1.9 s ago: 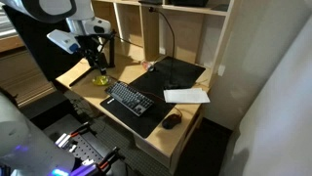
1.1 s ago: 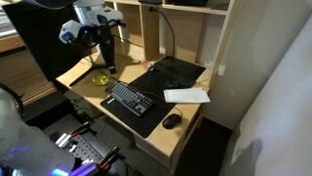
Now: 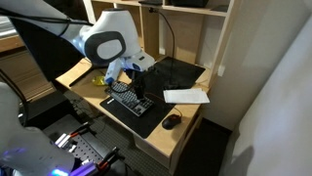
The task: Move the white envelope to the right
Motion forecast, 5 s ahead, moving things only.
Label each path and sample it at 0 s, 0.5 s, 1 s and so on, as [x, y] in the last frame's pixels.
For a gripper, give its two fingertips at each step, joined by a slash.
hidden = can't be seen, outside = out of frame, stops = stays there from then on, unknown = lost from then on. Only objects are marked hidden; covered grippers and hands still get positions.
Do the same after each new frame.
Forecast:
gripper: [145, 100]/[144, 88] [157, 104]/[157, 91] [155, 102]/[157, 88] [159, 99]/[162, 86] [159, 96]/[162, 83] [172, 94]/[171, 81] [182, 108]/[180, 95] [175, 111]/[176, 97] [177, 105]/[179, 92] [172, 101]/[174, 88] [173, 106]/[172, 93]

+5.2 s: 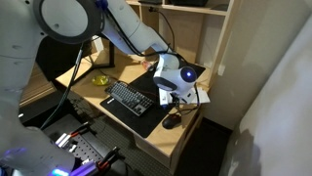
white envelope: [187, 96] [189, 95] [191, 95] [191, 94] [165, 79] [139, 64] [122, 52] [119, 54] [122, 57] [123, 59] [129, 54]
gripper: [173, 105]/[172, 95] [174, 103]/[173, 100] [179, 101]/[179, 101] [175, 81]/[175, 81] [143, 58]/[143, 58] [133, 55]/[133, 55] [108, 44]/[108, 44] [106, 43]/[106, 43] [110, 52]/[110, 52] [112, 51]/[112, 51] [117, 47]/[117, 47]

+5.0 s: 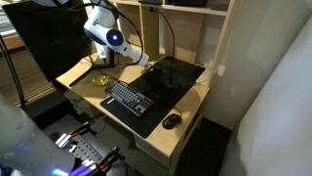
white envelope: [129, 54] [129, 55] [126, 58] [124, 60] [125, 61] [125, 62] [125, 63] [128, 62] [127, 64] [126, 65] [125, 67]
gripper: [117, 47]/[117, 47] [117, 48]/[117, 48] [119, 56]/[119, 56] [112, 53]/[112, 52] [114, 53]/[114, 53] [113, 54]/[113, 54] [112, 54]/[112, 54] [117, 53]/[117, 53] [119, 57]/[119, 57] [114, 61]/[114, 61] [115, 58]/[115, 58]

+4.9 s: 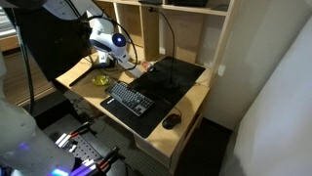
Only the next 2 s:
gripper: [115, 59]/[115, 59] [115, 59]/[115, 59] [113, 60]/[113, 60] [111, 60]/[110, 57] [115, 66]/[113, 58]

